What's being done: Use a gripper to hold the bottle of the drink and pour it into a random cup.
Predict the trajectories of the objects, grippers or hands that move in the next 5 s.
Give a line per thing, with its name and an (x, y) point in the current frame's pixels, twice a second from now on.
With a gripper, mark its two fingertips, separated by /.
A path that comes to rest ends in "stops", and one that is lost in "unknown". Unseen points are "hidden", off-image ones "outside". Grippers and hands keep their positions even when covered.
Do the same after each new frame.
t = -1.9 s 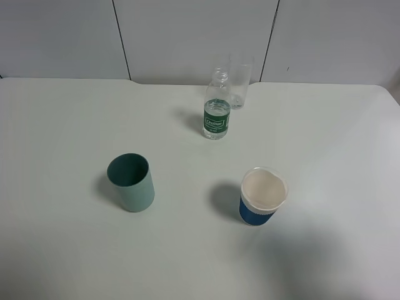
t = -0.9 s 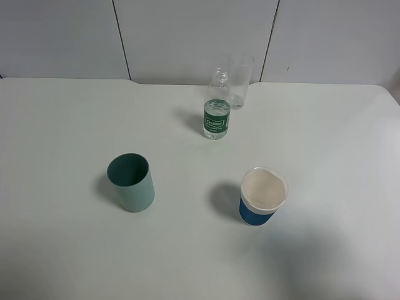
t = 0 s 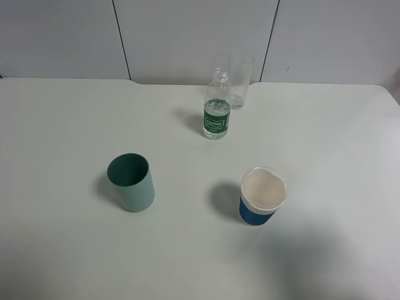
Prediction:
black two-finger gripper: outside outside outside outside outside (64, 103)/(60, 100) (100, 111)/(95, 107) (119, 100)/(113, 96) (140, 102)/(132, 96) (162, 109)/(150, 95) (187, 110)/(174, 88)

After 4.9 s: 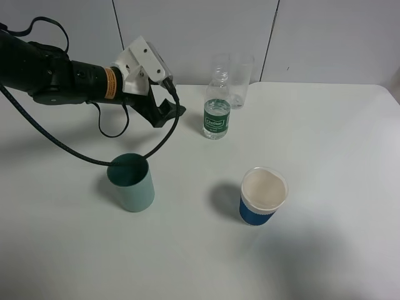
clear plastic bottle with green label: (217, 106) (217, 106) (217, 106) (217, 106) (217, 106) (217, 106) (217, 106) (217, 106) (219, 107) (216, 103) (205, 84)
black two-finger gripper: (186, 109)/(173, 88) (193, 115)/(181, 88) (200, 122)/(189, 88) (208, 128)/(198, 93) (216, 129)/(206, 95) (226, 121)/(215, 90) (233, 121)/(221, 91) (238, 123)/(225, 93) (240, 121)/(230, 97) (235, 110)/(228, 97) (225, 92)/(217, 80)

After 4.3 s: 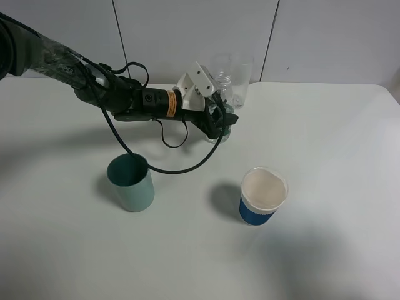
clear plastic bottle with green label: (220, 109) (209, 91) (199, 73) (183, 72) (190, 95) (185, 108) (194, 120) (194, 122) (199, 131) (201, 131) (205, 134)
black two-finger gripper: (238, 117)/(231, 104) (228, 98)/(221, 86) (219, 80)/(211, 69) (204, 81)/(194, 68) (212, 109)/(201, 92) (202, 122)/(192, 103) (207, 134)/(201, 111) (209, 136)/(203, 112) (213, 144)/(208, 120) (207, 141)/(207, 117) (209, 139)/(213, 115)

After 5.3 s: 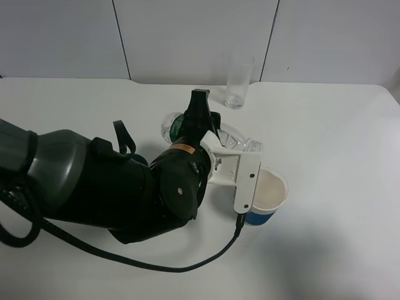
black two-finger gripper: (211, 139)/(217, 115) (214, 140)/(222, 118) (217, 142)/(226, 120) (219, 143)/(230, 122) stops

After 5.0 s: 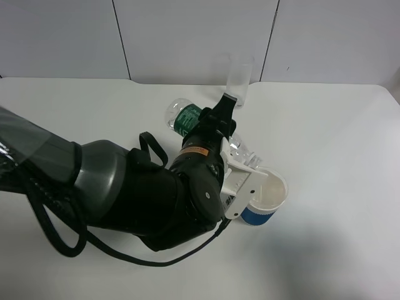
clear plastic bottle with green label: (210, 134) (209, 132) (209, 132) (210, 132) (211, 132) (211, 130) (211, 129) (211, 127) (213, 124) (216, 124) (219, 121)
black two-finger gripper: (218, 141)/(233, 122) (217, 140)/(233, 122) (217, 140)/(233, 122) (218, 140)/(234, 122) (219, 140)/(235, 122) (219, 138)/(236, 122) (219, 137)/(237, 122) (219, 135)/(237, 121) (219, 132)/(239, 120) (222, 130)/(243, 118) (225, 129)/(247, 117)

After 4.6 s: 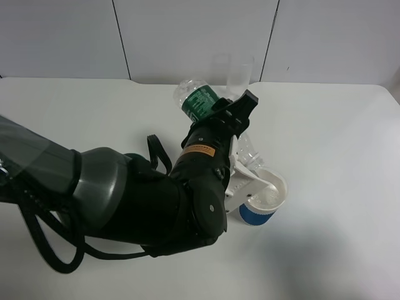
clear plastic bottle with green label: (216, 124) (220, 121) (223, 118) (229, 113) (232, 113) (237, 110) (245, 101) (230, 77) (190, 48) (140, 41) (118, 70)
black two-finger gripper: (223, 130)/(244, 118) (226, 129)/(248, 117) (229, 128)/(252, 116) (234, 125)/(257, 113) (236, 125)/(259, 112) (243, 122)/(257, 103) (256, 115)/(253, 87) (251, 93)/(239, 71) (215, 54)/(205, 41) (162, 40)/(154, 32) (139, 71)/(131, 65)

